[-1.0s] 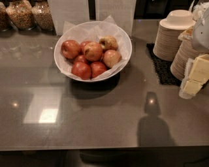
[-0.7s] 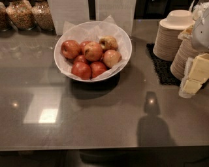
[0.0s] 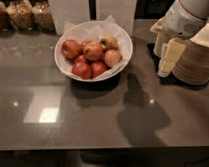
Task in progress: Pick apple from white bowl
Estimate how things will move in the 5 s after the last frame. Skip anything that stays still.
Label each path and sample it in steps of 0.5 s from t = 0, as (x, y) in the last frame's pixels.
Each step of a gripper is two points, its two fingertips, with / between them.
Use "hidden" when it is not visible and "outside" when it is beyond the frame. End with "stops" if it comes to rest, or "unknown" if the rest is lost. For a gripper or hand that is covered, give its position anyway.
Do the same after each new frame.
robot gripper: (162, 75)/(152, 30) (141, 68)/(129, 30) (118, 64)/(104, 27) (113, 63)/(100, 27) (109, 63)/(96, 27) (106, 63)/(93, 26) (98, 60)/(84, 25) (99, 62)/(85, 27) (101, 66)/(88, 31) (99, 65)/(90, 39) (97, 61)/(91, 43)

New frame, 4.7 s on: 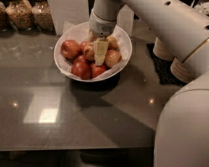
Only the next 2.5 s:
red-yellow apple: (93, 52) (93, 51) (91, 50) (87, 39) (88, 28) (91, 20)
robot gripper: (99, 64)/(91, 42) (97, 60)/(92, 44) (95, 59)/(91, 45) (91, 49)/(85, 34) (93, 39)/(86, 23) (96, 33)/(89, 16)

